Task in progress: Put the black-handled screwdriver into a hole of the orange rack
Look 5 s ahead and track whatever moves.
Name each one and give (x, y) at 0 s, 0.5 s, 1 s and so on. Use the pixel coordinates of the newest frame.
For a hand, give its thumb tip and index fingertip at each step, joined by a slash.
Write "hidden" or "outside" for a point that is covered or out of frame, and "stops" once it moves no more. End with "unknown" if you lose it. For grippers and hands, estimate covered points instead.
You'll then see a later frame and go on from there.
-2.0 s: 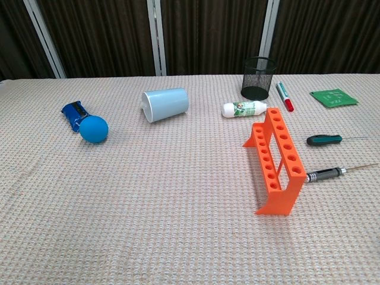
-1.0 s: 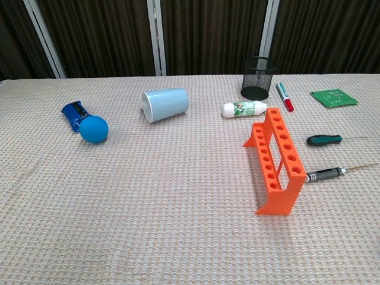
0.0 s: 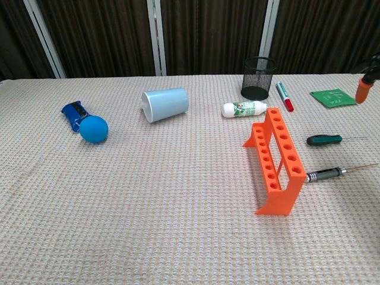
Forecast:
black-handled screwdriver: (334, 172) (334, 172) (334, 172) (334, 172) (334, 172) (334, 172) (333, 169) (328, 155) (321, 126) (315, 89) (314, 72)
five-fingered robot hand: (379, 123)/(359, 102) (349, 154)/(327, 135) (331, 168)/(312, 153) (321, 175)/(306, 162) (316, 181)/(304, 169) (311, 181)/(303, 171) (311, 178)/(304, 167) (315, 159)/(309, 147) (318, 109)/(317, 96) (329, 57)/(328, 43) (333, 33)/(330, 18)

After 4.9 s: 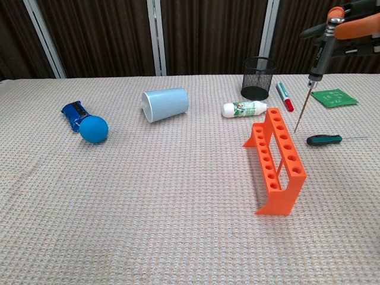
black-handled screwdriver: (316, 71) (306, 74) (300, 82) (292, 95) (286, 110) (283, 122) (284, 125) (284, 123) (285, 126) (284, 128) (284, 129)
five-fingered robot hand: (335, 32)/(333, 17) (322, 35)/(319, 20) (314, 46)/(312, 31) (303, 62)/(302, 48) (294, 81)/(293, 67) (289, 96)/(288, 81) (289, 100)/(289, 86) (290, 98)/(290, 84) (289, 104)/(289, 89) (288, 107)/(287, 91) (286, 110)/(285, 94)

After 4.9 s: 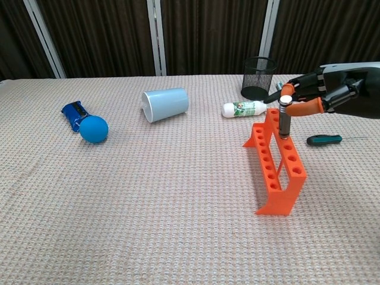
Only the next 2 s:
black-handled screwdriver: (284, 129) (283, 128) (288, 125) (290, 124) (286, 128)
five-fingered robot hand: (287, 110)/(286, 94) (285, 109)/(284, 94) (292, 107)/(279, 92) (299, 108)/(276, 88) (305, 118)/(279, 77)

